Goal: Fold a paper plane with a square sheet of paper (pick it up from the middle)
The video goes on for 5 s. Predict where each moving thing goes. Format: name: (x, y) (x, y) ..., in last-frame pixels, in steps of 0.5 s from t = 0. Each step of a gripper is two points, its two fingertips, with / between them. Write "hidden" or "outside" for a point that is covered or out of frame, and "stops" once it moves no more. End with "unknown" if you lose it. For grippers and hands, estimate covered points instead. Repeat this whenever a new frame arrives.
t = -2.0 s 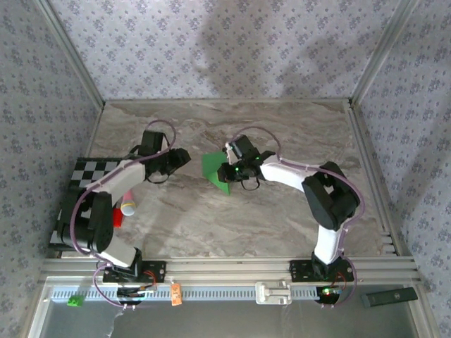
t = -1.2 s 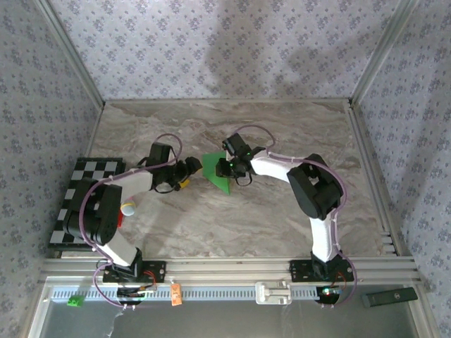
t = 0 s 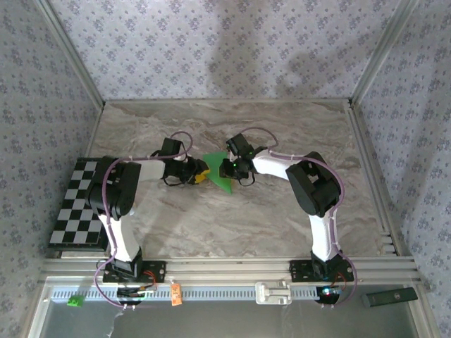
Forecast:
robot's left gripper: (205, 177)/(209, 171) (208, 174)/(211, 170) (210, 171)/(213, 168) (211, 171)/(211, 170) (212, 172)/(213, 172) (212, 172)/(212, 172) (212, 171)/(213, 170) (201, 166)/(205, 160) (206, 171)/(209, 166) (209, 175)/(210, 172) (209, 176)/(211, 173)
robot's right gripper: (223, 174)/(228, 175) (223, 174)/(228, 175) (223, 174)/(227, 175) (226, 170)/(235, 170) (225, 179)/(233, 174) stops

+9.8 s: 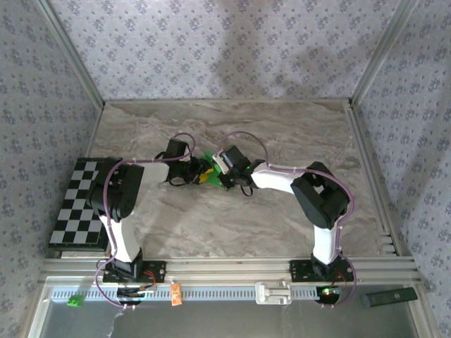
robot's left gripper: (208, 176)/(212, 170) (207, 177)/(209, 174) (201, 174)/(204, 170) (202, 175)/(204, 172) (207, 172)/(208, 170) (210, 172)/(211, 171) (210, 171)/(211, 170) (210, 172)/(210, 172) (208, 170)/(209, 168) (210, 170)/(212, 168) (214, 169)/(215, 167)
robot's right gripper: (223, 178)/(225, 177) (219, 178)/(219, 178) (220, 180)/(220, 180) (217, 182)/(218, 182) (217, 183)/(217, 183) (217, 184)/(218, 183) (216, 184)/(219, 183) stops

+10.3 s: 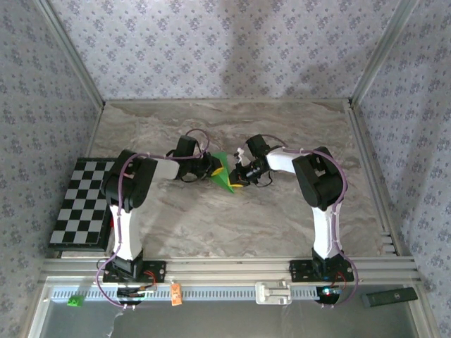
robot's left gripper: (222, 169)/(223, 167) (216, 168)/(218, 167) (221, 168)/(222, 166) (223, 167)/(224, 165) (219, 168)/(221, 166) (216, 173)/(220, 169) (217, 174)/(223, 170) (217, 175)/(223, 170) (217, 175)/(223, 170) (217, 175)/(223, 170) (212, 179)/(217, 174)

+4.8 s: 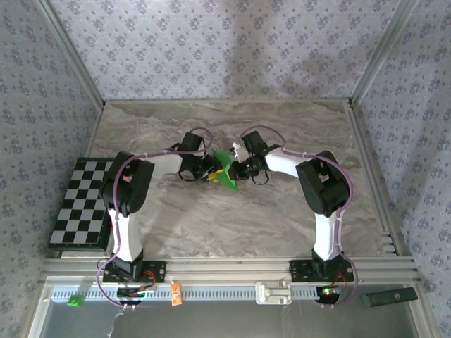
green folded paper: (225, 170) (222, 174) (223, 174) (224, 174) (226, 174) (226, 173) (225, 171) (220, 176) stops
robot's left gripper: (216, 176)/(222, 171) (213, 174)/(217, 170) (222, 172)/(224, 170) (224, 170)/(226, 168) (227, 169)/(229, 168) (227, 171)/(229, 169) (215, 171)/(218, 168) (212, 172)/(215, 169) (211, 179)/(215, 175) stops

